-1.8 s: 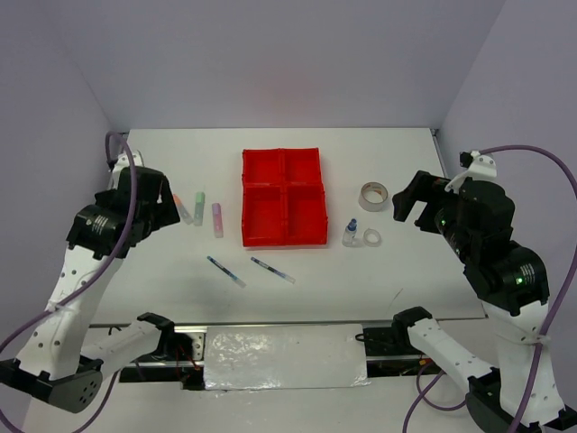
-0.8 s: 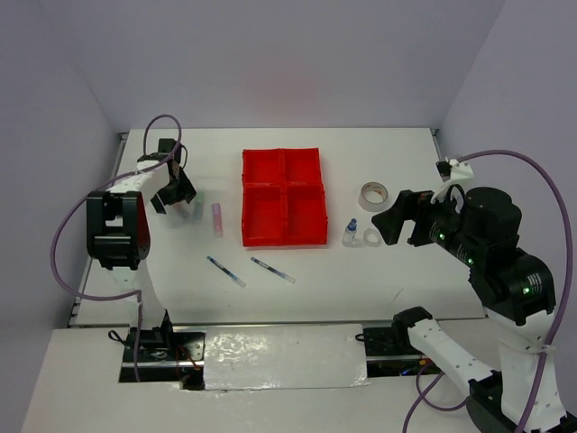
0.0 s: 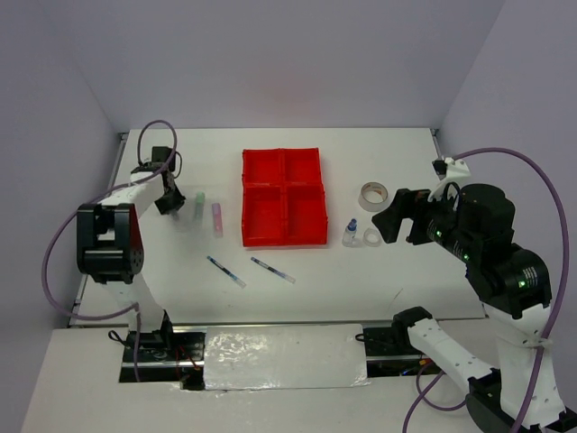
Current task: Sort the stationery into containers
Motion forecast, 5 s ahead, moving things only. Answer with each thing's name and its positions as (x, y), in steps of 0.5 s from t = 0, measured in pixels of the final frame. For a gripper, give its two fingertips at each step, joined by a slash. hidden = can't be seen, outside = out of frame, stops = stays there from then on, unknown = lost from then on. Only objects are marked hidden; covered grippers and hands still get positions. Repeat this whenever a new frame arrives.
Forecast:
orange highlighter: (172, 207) (221, 194) (270, 201) (272, 215) stops
pink highlighter: (217, 220) (217, 220) (217, 220) (217, 220) (217, 220) (217, 220) (217, 219) (234, 193) (258, 192) (261, 214) (252, 219)
robot's left gripper: (168, 212)/(177, 208) (225, 128)/(234, 125) (266, 199)/(275, 198) (256, 201)/(273, 200) (229, 195)/(255, 190) (202, 204)/(221, 199) (211, 221)/(222, 218) (214, 210)/(221, 208) (269, 189)/(277, 187) (259, 207)/(278, 203) (204, 185)/(232, 173)
robot's right gripper: (372, 214)/(406, 210) (387, 201)/(423, 205) (388, 208)/(424, 214) (384, 215)/(419, 219) (384, 216)/(420, 219) (380, 220)/(415, 223) (377, 221)/(412, 223) (374, 218)/(408, 220) (370, 213)/(404, 217) stops

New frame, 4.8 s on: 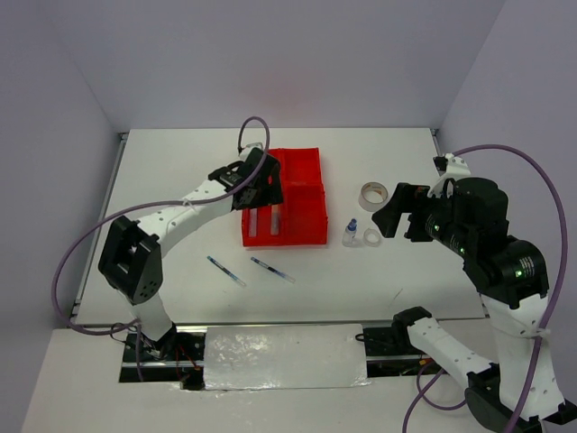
green highlighter: hidden (199, 208) (199, 208) (207, 203) (254, 179) (267, 209) (261, 218) stops
dark blue pen: (273, 270) (273, 270) (273, 270) (273, 270) (273, 270) (273, 270) (273, 270) (273, 270) (273, 270) (287, 225) (306, 203)
robot's left gripper: (249, 203)/(277, 198) (179, 193)/(204, 184) (191, 210)/(203, 207) (193, 210)/(201, 207) (254, 179)/(262, 176) (254, 203)/(275, 199) (228, 181)/(260, 169) (162, 241)/(194, 226) (158, 239)/(192, 225) (158, 239)/(191, 225) (167, 247)/(199, 232)
robot's right gripper: (372, 212)/(406, 213) (368, 219)/(401, 219) (369, 223)/(401, 223) (366, 220)/(399, 220) (362, 212)/(394, 213) (350, 228)/(378, 225) (296, 262)/(318, 247) (281, 280)/(293, 269) (276, 272)/(280, 267) (262, 255)/(262, 255) (314, 215)/(314, 215)

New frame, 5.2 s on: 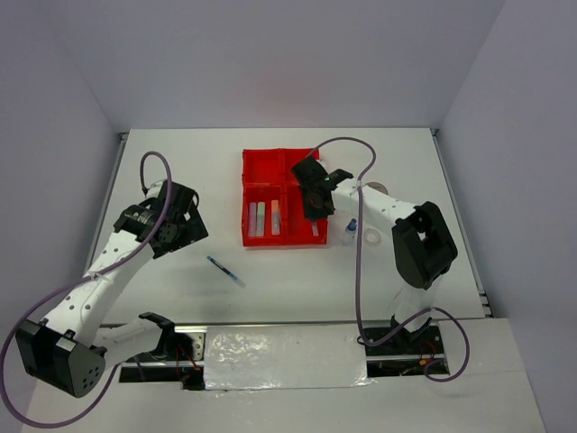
light blue pen: (226, 272) (226, 272) (226, 272) (224, 274) (241, 256) (289, 215) (305, 212) (302, 218) stops
clear bottle with blue cap: (350, 233) (350, 233) (350, 233) (350, 233) (350, 233) (350, 233) (350, 233) (350, 233) (350, 233) (336, 224) (320, 219)
robot's left gripper: (167, 250)/(199, 235) (173, 261)/(204, 247) (202, 269)/(227, 256) (217, 273)/(227, 265) (228, 255)/(228, 255) (299, 200)/(299, 200) (298, 203)/(312, 201) (291, 197)/(319, 193) (254, 190)/(284, 185) (244, 198)/(275, 198) (296, 208)/(318, 223)
robot's right gripper: (314, 218)/(314, 218) (298, 210)/(321, 208) (298, 186)/(323, 182) (317, 213)/(341, 207) (322, 211)/(348, 204) (349, 199)/(378, 199) (352, 205)/(381, 205) (346, 226)/(373, 225) (342, 222)/(362, 222) (347, 219)/(353, 219) (316, 194)/(321, 194)

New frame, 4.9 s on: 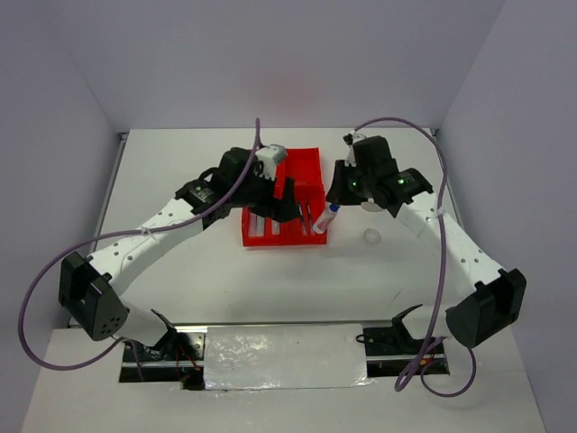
clear bottle with blue cap: (326, 217) (303, 223) (306, 241) (313, 269) (332, 299) (348, 299) (344, 275) (308, 202) (293, 153) (273, 142) (265, 152)
robot's left gripper: (275, 204)/(300, 214) (317, 210)/(327, 222) (318, 210)/(328, 221) (312, 205)/(312, 205) (272, 195)/(285, 197) (220, 205)/(249, 201) (220, 207)/(249, 205) (211, 207)/(241, 204) (206, 208)/(237, 205) (200, 212)/(232, 211) (197, 222)/(228, 223)
robot's right gripper: (327, 198)/(332, 198) (304, 200)/(308, 200) (306, 198)/(310, 199) (308, 185)/(321, 188) (323, 213)/(344, 217) (334, 284)/(356, 284) (350, 304)/(362, 305) (302, 217)/(315, 217) (294, 163)/(304, 162) (268, 153)/(278, 153) (259, 157)/(268, 157)

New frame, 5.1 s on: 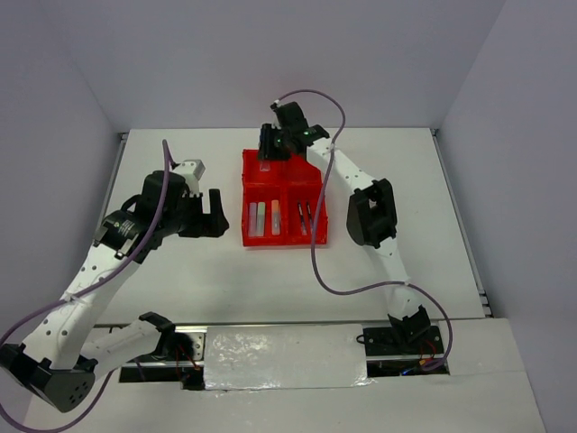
clear bottle with blue cap: (264, 153) (257, 168) stops
large beige tape roll: hidden hidden (373, 196) (373, 196) (372, 196) (358, 187) (321, 156) (300, 142) (300, 156) (299, 168) (299, 168)
robot's left gripper: (197, 223)/(228, 224) (197, 223)/(228, 224) (198, 216)/(229, 217) (200, 227)/(231, 225) (201, 232)/(232, 231) (202, 232)/(233, 230) (204, 226)/(234, 224) (200, 234)/(230, 232) (199, 235)/(229, 235) stops
robot's right gripper: (257, 158)/(266, 159) (249, 158)/(266, 159) (333, 129)/(352, 136) (383, 204)/(395, 212) (380, 195)/(391, 202) (378, 201)/(379, 201) (327, 136)/(328, 137) (313, 149)/(314, 150) (305, 148)/(317, 152) (337, 165)/(353, 171) (379, 252)/(389, 257)

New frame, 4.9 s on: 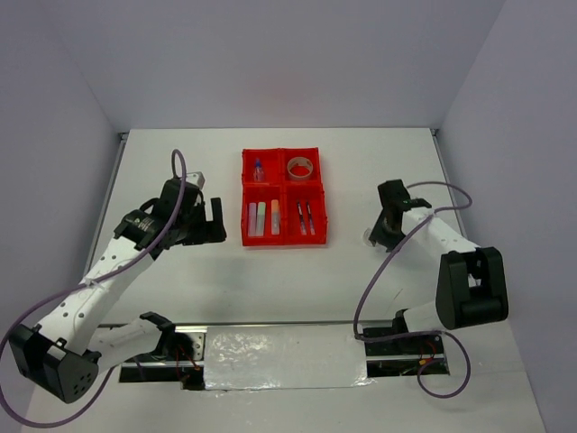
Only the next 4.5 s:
small clear tape roll: (372, 237) (372, 237) (372, 237) (367, 226) (326, 181) (304, 157) (300, 164) (300, 170) stops
robot's left gripper: (193, 237)/(225, 233) (198, 235)/(230, 232) (195, 240)/(226, 237) (197, 243)/(228, 239) (200, 240)/(231, 236) (202, 244)/(232, 240) (203, 246)/(233, 243) (195, 214)/(228, 209) (161, 166)/(199, 159) (139, 218)/(176, 206)
robot's right gripper: (376, 243)/(388, 249) (377, 240)/(388, 246) (378, 238)/(384, 242) (378, 226)/(380, 227) (322, 151)/(323, 152) (312, 156)/(314, 156) (303, 162)/(311, 163) (300, 139)/(323, 140) (399, 157)/(440, 160) (411, 209)/(452, 214)

